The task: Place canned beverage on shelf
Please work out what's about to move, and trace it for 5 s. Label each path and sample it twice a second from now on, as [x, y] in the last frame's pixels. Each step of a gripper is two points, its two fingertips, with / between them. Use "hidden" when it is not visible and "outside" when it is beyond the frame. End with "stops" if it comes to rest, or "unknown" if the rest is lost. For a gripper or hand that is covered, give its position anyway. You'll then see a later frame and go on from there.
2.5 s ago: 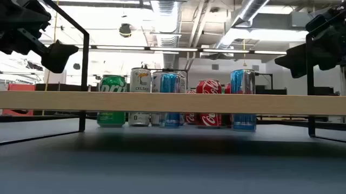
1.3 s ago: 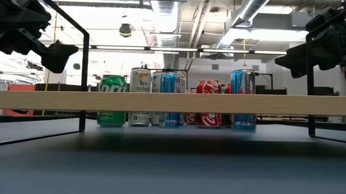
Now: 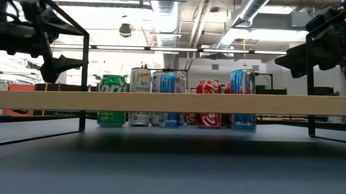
left gripper: [88, 63]/[86, 34] outside outside outside outside outside outside [112, 50]/[118, 48] [113, 61]/[119, 62] [114, 69]/[120, 71] [112, 78]/[119, 77]
right gripper: [275, 61]/[275, 60] [274, 61]/[275, 60] [274, 60]/[275, 59] [274, 53]/[277, 44] [279, 41]/[285, 17] [283, 27]/[286, 9] [274, 9]/[275, 7] [271, 8]/[272, 6] [271, 8]/[272, 6] [273, 11]/[273, 6] [275, 16]/[274, 5]

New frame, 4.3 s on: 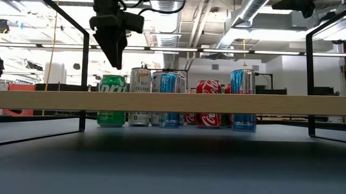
green Sprite can: [112, 101] [112, 101] [112, 101] [111, 101] [115, 93] [127, 62] [131, 21] [114, 24] [97, 31] [78, 33] [59, 35]
left gripper: [115, 67]/[120, 70] [114, 72]/[121, 73] [110, 86]/[117, 81] [110, 87]/[116, 84] [114, 78]/[119, 75] [124, 43]/[127, 40] outside outside outside outside outside
right gripper: [271, 8]/[272, 6] [275, 16]/[274, 5] [275, 16]/[274, 5] [275, 16]/[274, 5] [275, 16]/[274, 5] [275, 16]/[274, 5] [275, 16]/[274, 5] [276, 19]/[275, 8] [277, 20]/[276, 10] stops

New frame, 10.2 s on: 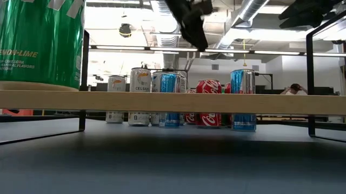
green Sprite can: hidden hidden hidden hidden hidden hidden [204, 83] [192, 51] [180, 18] [164, 12] [146, 18]
left gripper: [203, 52]/[206, 47] [209, 75]/[205, 71] [210, 87]/[205, 85] [211, 91]/[205, 89] [211, 88]/[205, 86] [210, 83]/[205, 81] [210, 79]/[205, 77] outside outside outside outside
right gripper: [279, 27]/[278, 18] [279, 27]/[278, 19] [280, 28]/[277, 20] [280, 29]/[278, 21] [280, 30]/[278, 21] [280, 30]/[278, 21] [280, 30]/[278, 21] [281, 30]/[278, 22] [281, 31]/[279, 22] [282, 32]/[280, 24] [283, 33]/[281, 26]

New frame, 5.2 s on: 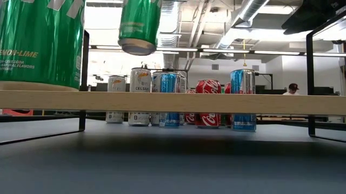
green Sprite can: [141, 20] [132, 28] [123, 35] [115, 42] [92, 45] [92, 50] [91, 50] [90, 50] [89, 51] [87, 51] [85, 51]
left gripper: outside outside outside [128, 13]/[99, 9] [104, 12]/[79, 13] [105, 20]/[79, 19] [104, 20]/[78, 19] [102, 20]/[77, 19] [102, 18]/[75, 16] [102, 15]/[74, 12] [111, 13]/[84, 10]

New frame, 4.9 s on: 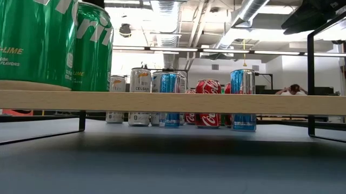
green Sprite can: [217, 106] [217, 106] [217, 106] [217, 106] [217, 106] [217, 106] [217, 106] [217, 106] [217, 106] [216, 100] [218, 65]
left gripper: [102, 12]/[73, 8] [150, 19]/[130, 20] [197, 27]/[187, 31] [214, 47]/[206, 50] [223, 72]/[215, 72] [229, 77]/[221, 77] [229, 83]/[222, 82] [227, 88]/[220, 88] [225, 93]/[218, 93] [224, 89]/[217, 88] [221, 52]/[213, 52]
right gripper: [284, 33]/[281, 27] [285, 34]/[281, 27] [285, 35]/[280, 28] [285, 37]/[279, 30] [284, 40]/[278, 33] [284, 41]/[278, 33] [285, 41]/[279, 34] [285, 42]/[280, 35] [285, 42]/[280, 35] stops

